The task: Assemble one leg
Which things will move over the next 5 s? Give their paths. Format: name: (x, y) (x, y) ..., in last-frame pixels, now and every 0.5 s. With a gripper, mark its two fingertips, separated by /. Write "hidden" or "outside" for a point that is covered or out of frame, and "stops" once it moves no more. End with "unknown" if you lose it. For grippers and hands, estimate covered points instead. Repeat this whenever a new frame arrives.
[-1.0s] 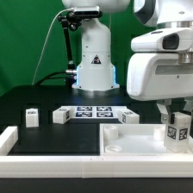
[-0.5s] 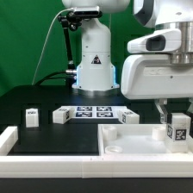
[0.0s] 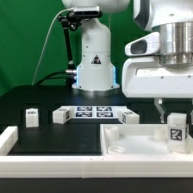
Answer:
gripper: (171, 123)/(188, 124) (173, 122)/(187, 124) (166, 121)/outside (159, 123)/outside (162, 125)/outside (170, 124)/(186, 123) (167, 124)/(184, 124) (172, 123)/(187, 125) (174, 123)/(186, 125) (165, 122)/outside (165, 125)/outside

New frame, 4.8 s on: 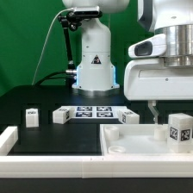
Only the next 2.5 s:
white table leg with tags: (180, 133) (180, 133) (180, 133) (179, 133) (174, 133) (164, 133)
white square tabletop: (148, 141) (148, 141) (148, 141) (148, 141) (144, 141) (136, 140)
gripper: (164, 124)/outside (165, 126)/outside (167, 126)/outside (173, 126)/(188, 125) (169, 125)/(186, 127) (158, 124)/(173, 127)

